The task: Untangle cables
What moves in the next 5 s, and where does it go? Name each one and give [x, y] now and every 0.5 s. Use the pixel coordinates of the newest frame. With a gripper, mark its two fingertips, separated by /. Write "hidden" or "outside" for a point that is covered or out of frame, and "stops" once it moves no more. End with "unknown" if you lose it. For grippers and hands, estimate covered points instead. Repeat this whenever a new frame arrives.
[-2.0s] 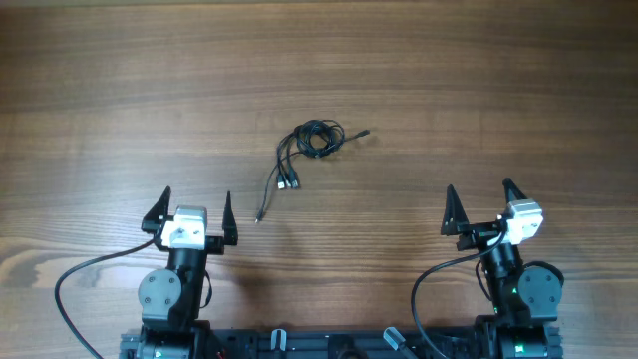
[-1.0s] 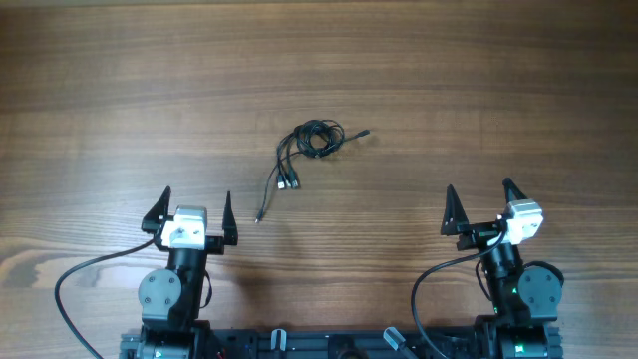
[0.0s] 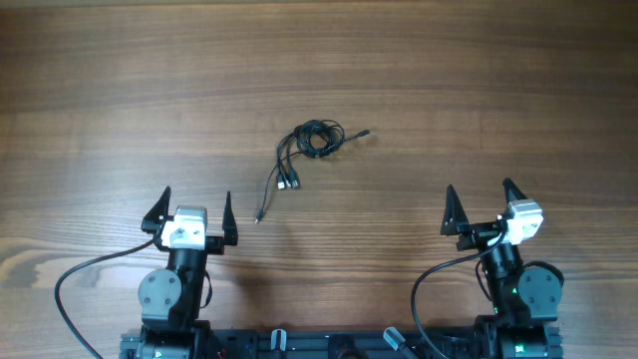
robot's left gripper: [169, 188]/[226, 193] [169, 188]/[226, 193] [169, 188]/[226, 193] [169, 188]/[226, 193] [169, 188]/[226, 193] [169, 188]/[226, 193] [169, 188]/[226, 193] [169, 188]/[225, 193] [146, 174]/[214, 182] [163, 118]/[232, 144] [258, 140]/[281, 137]

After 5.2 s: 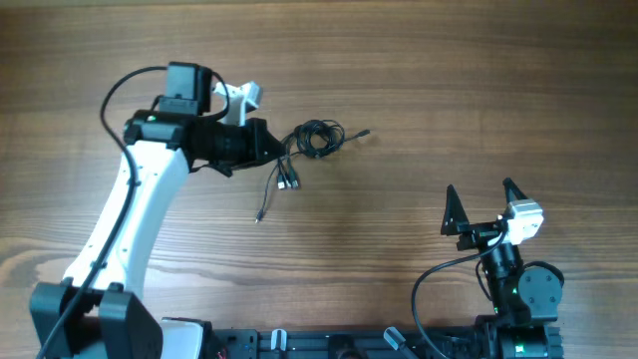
robot's left gripper: [285, 150]/[285, 150] [277, 138]/[292, 132] [290, 144]/[306, 137] [287, 142]/[305, 135] [293, 140]/[293, 140] [314, 138]/[314, 138] [316, 139]/[316, 139] [315, 138]/[316, 137] [315, 137]/[315, 137] [319, 136]/[319, 136] [291, 141]/[299, 137]
robot's right gripper: [451, 187]/[504, 180] [452, 186]/[503, 181] [457, 180]/[478, 195] [451, 190]/[467, 208] [446, 172]/[465, 175] [373, 175]/[389, 174] [324, 167]/[341, 167] [349, 151]/[362, 157] [343, 159]/[367, 165] [333, 151]/[346, 155] [339, 157]/[344, 158]

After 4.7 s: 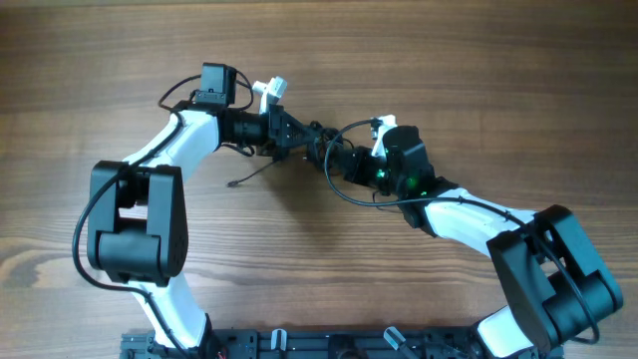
black cable bundle: [312, 150] [318, 163] [314, 165] [296, 151] [289, 147] [298, 158] [304, 166] [295, 165] [300, 167] [317, 158] [307, 123]
robot's left gripper: [315, 137]/[315, 137] [283, 146]/[306, 134] [314, 166]/[335, 164] [323, 173]/[323, 173] [285, 134]/[285, 134] [295, 135]/[295, 135] [297, 137]/[297, 136] [297, 131]/[297, 130] [299, 134]/[299, 134] [310, 138]/[310, 138] [226, 103]/[226, 103]
robot's right gripper: [339, 159]/[339, 159] [333, 166]/[358, 176] [402, 161]/[411, 170] [396, 170]/[408, 181] [348, 165]/[353, 166] [329, 163]/[340, 167] [330, 167]/[336, 169] [315, 171]/[332, 169] [311, 181]/[328, 183] [346, 156]/[347, 157] [396, 142]/[396, 142]

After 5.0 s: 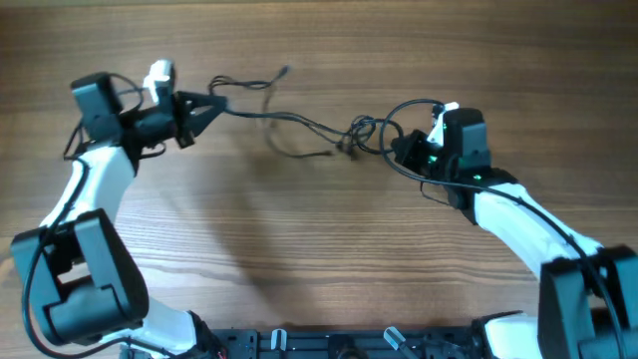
black cable bundle: [307, 123] [277, 137] [281, 140] [283, 142] [283, 140] [283, 139] [283, 139] [286, 138] [295, 134] [304, 131] [305, 148]
robot's left gripper: [226, 103]/[226, 103] [184, 147]/[184, 147] [204, 144]/[222, 110] [225, 129]/[256, 108] [302, 171]/[338, 150] [301, 160]/[331, 140] [311, 197]/[337, 160] [311, 168]/[314, 159] [318, 136]/[318, 136] [316, 149]/[316, 148] [317, 167]/[317, 167]
robot's right gripper: [396, 142]/[396, 142] [381, 135]/[382, 135] [358, 157]/[359, 157] [352, 164]/[353, 164] [353, 160]/[353, 161] [353, 160]/[354, 160] [354, 161]/[354, 161] [354, 161]/[354, 161] [344, 170]/[350, 173] [343, 179]/[354, 186] [340, 150]/[353, 151]

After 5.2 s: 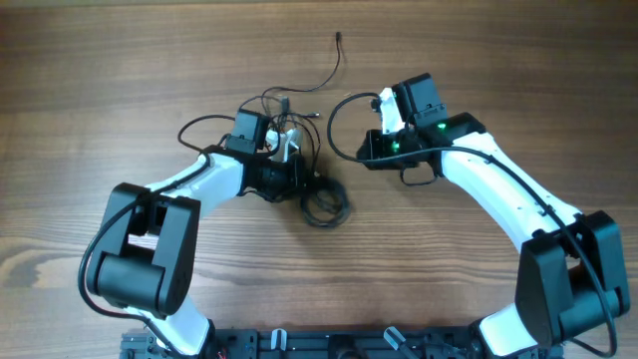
black cable bundle: [306, 155] [303, 159] [303, 156] [296, 148] [290, 143] stops
robot's left gripper: [322, 188]/[322, 188] [310, 198]/[310, 198] [306, 199]/[306, 199] [289, 179]/[306, 176] [257, 155]/[290, 143] [256, 151]/[265, 147] stops
robot's right gripper: [358, 156]/[366, 156] [332, 201]/[332, 201] [332, 192]/[332, 192] [322, 188]/[336, 188] [308, 184]/[321, 188] [309, 183]/[324, 190] [303, 179]/[318, 184] [302, 184]/[316, 188] [310, 186]/[320, 189] [308, 185]/[318, 188] [315, 186]/[317, 187]

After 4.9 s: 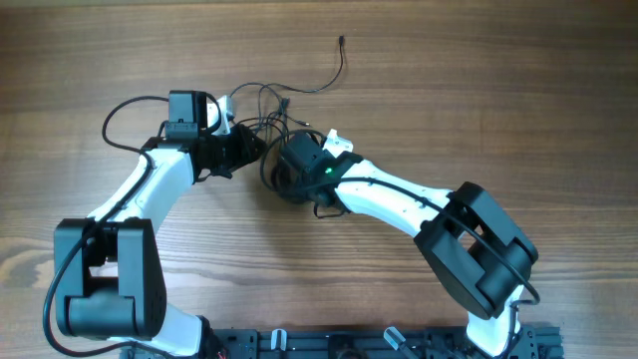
black cable bundle: [288, 143] [293, 148] [296, 149] [296, 151] [297, 152] [298, 153] [320, 158] stops
robot's left gripper: [256, 151]/[266, 146] [262, 152]/[273, 148] [288, 161]/[299, 160] [280, 170]/[300, 167] [276, 172]/[295, 169] [255, 164]/[298, 159] [278, 164]/[318, 161] [294, 170]/[325, 165] stops
robot's right gripper: [313, 186]/[317, 187] [322, 187]/[327, 187] [313, 187]/[325, 187] [320, 191]/[326, 190] [347, 194]/[351, 193] [311, 201]/[312, 201] [343, 189]/[352, 188] [354, 189]/[369, 186] [347, 193]/[360, 188] [345, 189]/[358, 184] [354, 183]/[354, 183]

